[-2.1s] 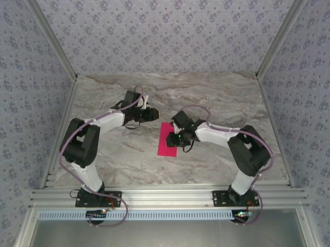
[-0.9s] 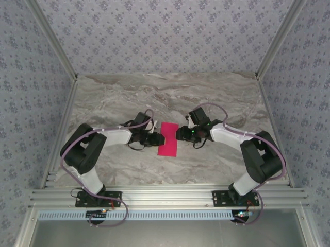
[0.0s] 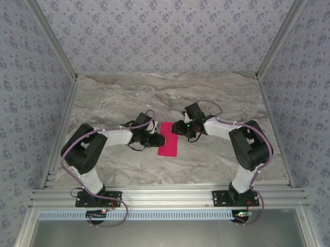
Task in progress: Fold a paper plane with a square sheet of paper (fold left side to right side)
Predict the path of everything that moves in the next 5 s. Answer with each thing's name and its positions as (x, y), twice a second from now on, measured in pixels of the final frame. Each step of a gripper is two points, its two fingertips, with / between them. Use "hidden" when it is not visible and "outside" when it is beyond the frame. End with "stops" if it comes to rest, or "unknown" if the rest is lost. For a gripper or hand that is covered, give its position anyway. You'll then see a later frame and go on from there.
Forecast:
robot's left gripper: (160, 144)/(164, 144) (160, 144)/(164, 144) (159, 143)/(165, 143) (153, 140)/(160, 142) (157, 149)/(165, 155) (170, 150)/(179, 158) (168, 148)/(174, 155) (172, 151)/(172, 151) (172, 151)/(172, 151) (169, 146)/(169, 146) (162, 141)/(162, 141)
robot's right gripper: (172, 132)/(180, 134) (172, 128)/(179, 131) (171, 128)/(177, 130) (173, 129)/(175, 130) (171, 125)/(172, 125) (171, 126)/(173, 126) (171, 126)/(173, 126) (171, 126)/(173, 127) (169, 124)/(174, 126) (176, 120)/(185, 122) (174, 141)/(175, 141)

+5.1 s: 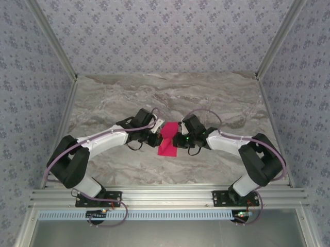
robot's right gripper: (173, 144)/(174, 144) (172, 150)/(173, 150) (172, 150)/(173, 150) (172, 150)/(173, 150) (172, 150)/(173, 150) (172, 150)/(173, 150) (172, 150)/(173, 150) (170, 138)/(171, 138) (166, 136)/(167, 136) (167, 138)/(168, 138) (168, 139)/(169, 139)

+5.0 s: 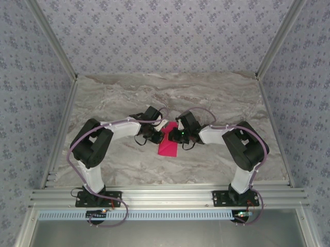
robot's left gripper: (161, 140)/(161, 140) (161, 140)/(161, 140) (158, 137)/(161, 138) (163, 145)/(166, 146) (165, 150)/(168, 151) (163, 151)/(166, 152) (160, 154)/(161, 154) (155, 156)/(156, 156) (158, 152)/(158, 152) stops

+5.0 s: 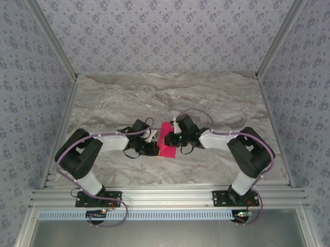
robot's left gripper: (158, 154)/(159, 154) (158, 154)/(158, 154) (159, 153)/(159, 153) (160, 153)/(160, 153) (161, 153)/(161, 153) (167, 147)/(168, 147) (166, 150)/(166, 150) (160, 154)/(160, 154) (152, 155)/(154, 155) (155, 142)/(160, 142) (160, 141)/(161, 141)
robot's right gripper: (164, 143)/(165, 143) (162, 149)/(163, 149) (164, 148)/(165, 148) (170, 143)/(171, 143) (173, 140)/(174, 140) (173, 141)/(174, 141) (173, 141)/(174, 141) (172, 141)/(173, 141) (172, 140)/(173, 141) (174, 132)/(179, 133) (175, 137)/(181, 138)

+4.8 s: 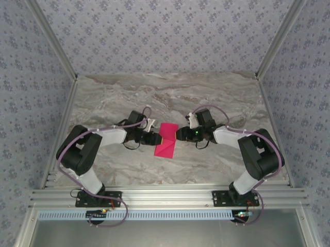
red paper sheet: (166, 140) (166, 140) (167, 140) (167, 136) (167, 125) (167, 114) (166, 111) (163, 123) (159, 135) (159, 139) (162, 140)
robot's left gripper: (158, 142)/(162, 142) (160, 140)/(160, 140) (158, 138)/(158, 138) (148, 132)/(155, 131) (148, 117)/(154, 115) (158, 117)/(159, 117) (159, 121)/(159, 121) (153, 135)/(153, 135) (158, 142)/(158, 142) (164, 147)/(168, 149) (165, 141)/(177, 144)
robot's right gripper: (175, 137)/(181, 138) (171, 139)/(178, 140) (165, 139)/(172, 140) (167, 134)/(168, 134) (169, 111)/(169, 111) (167, 110)/(167, 110) (181, 114)/(189, 112) (220, 121)/(237, 123) (226, 123)/(248, 126) (223, 126)/(244, 130) (210, 127)/(229, 129)

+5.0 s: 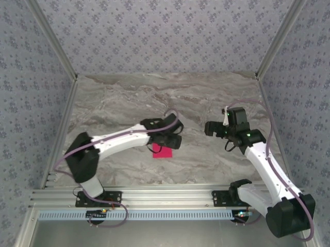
robot's left gripper: (163, 140)/(176, 143) (146, 144)/(156, 140) (152, 143)/(160, 140) (156, 142)/(157, 141) (157, 142)/(157, 142) (157, 142)/(157, 142) (155, 142)/(157, 141) (152, 129)/(155, 128) (162, 132)/(163, 132) (163, 135)/(163, 135) (163, 135)/(164, 135)
robot's right gripper: (208, 127)/(226, 129) (180, 135)/(195, 133) (175, 135)/(190, 134) (167, 144)/(180, 137) (157, 168)/(164, 151) (154, 157)/(158, 149) (159, 155)/(159, 154) (158, 154)/(158, 154) (158, 154)/(158, 154) (162, 148)/(162, 148) (165, 145)/(165, 145)

